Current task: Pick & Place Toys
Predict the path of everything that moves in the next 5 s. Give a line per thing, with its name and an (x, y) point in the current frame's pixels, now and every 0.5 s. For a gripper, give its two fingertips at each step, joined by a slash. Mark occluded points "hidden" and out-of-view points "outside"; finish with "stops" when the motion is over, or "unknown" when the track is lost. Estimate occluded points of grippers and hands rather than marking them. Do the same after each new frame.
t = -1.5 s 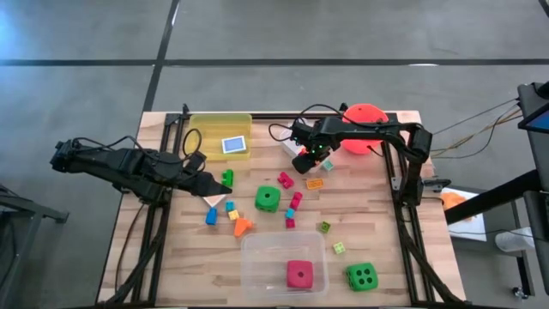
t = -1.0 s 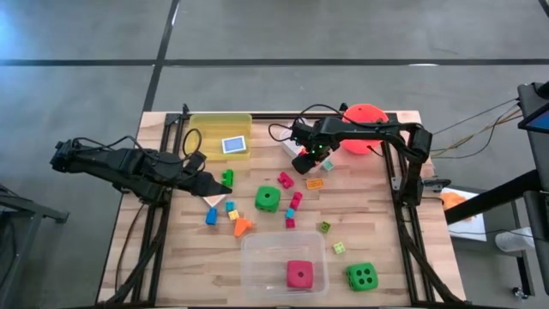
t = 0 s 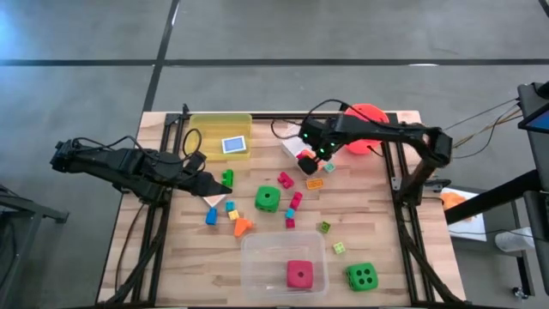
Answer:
robot's left gripper: (225, 190)/(231, 191) (225, 190)/(232, 192) (228, 191)/(235, 193) (243, 188)/(243, 199) stops
robot's right gripper: (308, 171)/(320, 160) (333, 220)/(341, 204) (356, 265)/(357, 246) (363, 273)/(365, 255) (366, 272)/(366, 253) (364, 276)/(364, 258) (362, 281)/(360, 263) (360, 286)/(358, 268) (361, 282)/(360, 272) (362, 279)/(362, 272) (356, 273)/(356, 267)

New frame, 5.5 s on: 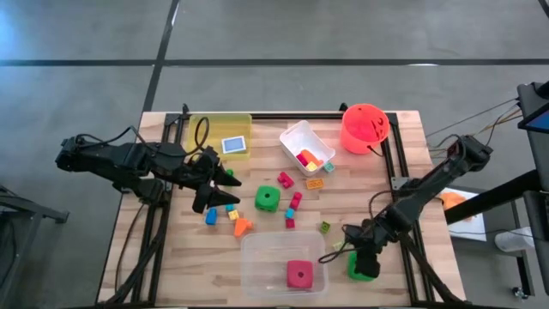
large green die: (363, 266) (353, 248) (349, 239) (333, 241) (312, 250) (290, 259) (272, 260) (271, 268) (273, 270) stops
robot's left gripper: (242, 185)/(240, 201) (242, 185)/(240, 201) (242, 185)/(240, 201) (242, 185)/(240, 200) (241, 185)/(240, 200) (237, 185)/(234, 202) (225, 184)/(224, 199) (222, 184)/(221, 200) (217, 183)/(216, 199) stops
robot's right gripper: (359, 263)/(360, 258) (355, 243)/(356, 239) (353, 232)/(354, 228) (342, 232)/(342, 227) (311, 243)/(310, 238) (293, 258)/(292, 253) (275, 258)/(274, 254) (270, 265)/(269, 261) (271, 266)/(271, 261) stops

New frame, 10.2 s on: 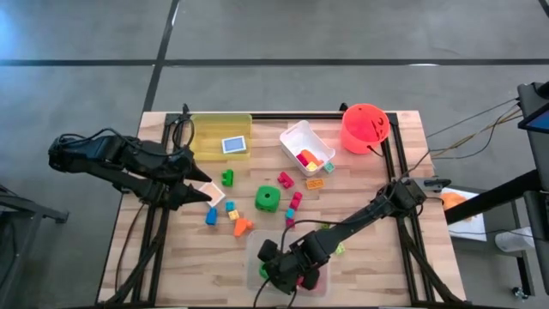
robot's left gripper: (212, 181)/(211, 198) (212, 181)/(212, 198) (211, 181)/(213, 195) (213, 184)/(219, 196) (217, 184)/(225, 196) (218, 178)/(226, 189) (219, 173)/(229, 181) (219, 163)/(230, 170) (223, 157)/(233, 163) (227, 161)/(239, 167) (232, 161)/(242, 169)
robot's right gripper: (282, 274)/(275, 269) (287, 277)/(271, 266) (288, 271)/(276, 253) (306, 257)/(308, 234) (332, 259)/(339, 237) (350, 265)/(351, 244) (344, 258)/(346, 240) (345, 255)/(344, 237) (342, 255)/(340, 237) (342, 253)/(340, 235) (338, 257)/(335, 240)

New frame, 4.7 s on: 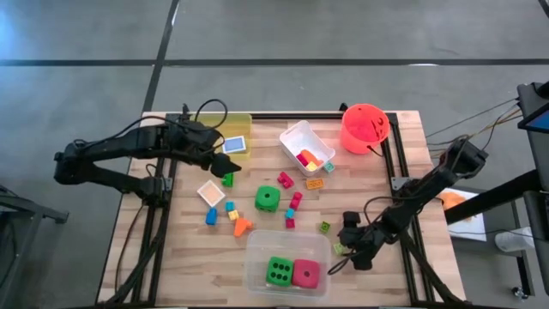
small light green brick: (339, 248) (340, 249) (343, 251) (346, 224) (324, 173) hidden hidden (308, 131) hidden hidden hidden
robot's left gripper: (228, 162)/(240, 168) (239, 160)/(245, 172) (239, 160)/(245, 172) (243, 160)/(246, 174) stops
robot's right gripper: (341, 255)/(338, 237) (337, 255)/(335, 243) (342, 258)/(341, 251) (339, 228)/(341, 224) (321, 178)/(324, 173) (302, 144)/(306, 141) (299, 134)/(303, 133) (302, 136)/(307, 135) (311, 148)/(314, 144) (315, 151)/(315, 146) (314, 158)/(316, 153)

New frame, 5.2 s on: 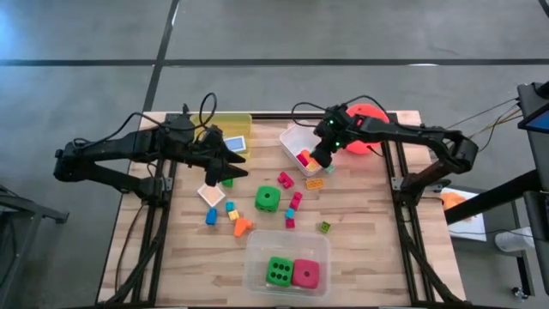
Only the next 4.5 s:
robot's left gripper: (246, 161)/(247, 173) (246, 161)/(247, 173) (246, 161)/(247, 173) (246, 161)/(247, 173) (246, 161)/(247, 173) (241, 161)/(247, 169) (218, 167)/(237, 169) (216, 167)/(235, 172) (220, 172)/(238, 179) (223, 179)/(240, 183)
robot's right gripper: (310, 156)/(312, 152) (310, 157)/(312, 153) (314, 160)/(317, 157) (315, 161)/(318, 157) (314, 163)/(320, 155) (313, 160)/(321, 150) (315, 159)/(322, 150) (317, 174)/(323, 163) (317, 186)/(322, 175) (315, 186)/(320, 174)

